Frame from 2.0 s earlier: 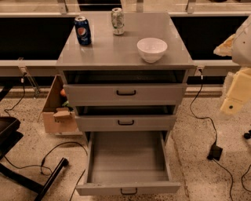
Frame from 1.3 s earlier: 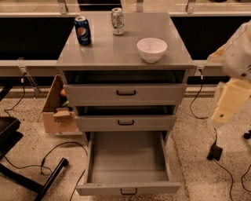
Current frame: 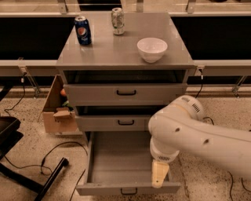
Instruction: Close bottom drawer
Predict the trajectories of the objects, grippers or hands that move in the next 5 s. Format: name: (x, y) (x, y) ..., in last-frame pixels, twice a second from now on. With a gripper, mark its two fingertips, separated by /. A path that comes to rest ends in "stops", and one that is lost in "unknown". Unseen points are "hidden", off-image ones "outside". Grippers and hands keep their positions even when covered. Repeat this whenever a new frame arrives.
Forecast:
robot gripper with yellow fingers: (156, 187)/(156, 182) (152, 195)/(151, 190) (147, 198)/(147, 195) (142, 199)/(142, 199) outside outside outside outside outside outside outside

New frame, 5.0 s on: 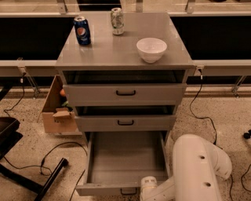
grey drawer with black handle: (128, 163) (128, 162) (128, 160) (128, 157) (127, 154) (127, 150) (127, 150) (127, 148) (127, 147) (127, 144) (127, 143)
robot gripper with yellow fingers: outside (148, 198)/(147, 193) (149, 194)/(147, 188) (148, 187)/(147, 183) (148, 181)/(147, 177) (148, 172)/(146, 168) (149, 172)/(147, 168) (151, 168)/(148, 164) (152, 164)/(149, 161) (154, 159)/(150, 156) (155, 157)/(151, 155)

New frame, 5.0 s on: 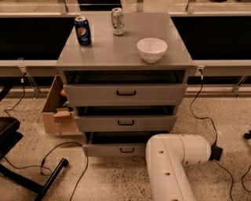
robot gripper with yellow fingers: (155, 157)/(151, 155) (155, 156)/(151, 154) (155, 156)/(151, 154) (155, 152)/(151, 150) (156, 152)/(152, 150) (156, 152)/(152, 150) (156, 151)/(152, 149) (155, 150)/(152, 148) (155, 150)/(151, 148) stops

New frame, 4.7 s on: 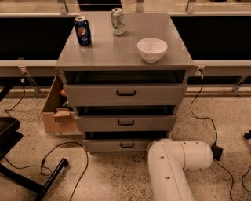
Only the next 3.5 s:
robot gripper with yellow fingers: (154, 149)/(151, 147) (154, 148)/(150, 146) (153, 147)/(150, 145) (155, 147)/(152, 144) (161, 148)/(158, 145) (165, 151)/(163, 148) (170, 155)/(167, 152) (173, 157)/(170, 154)

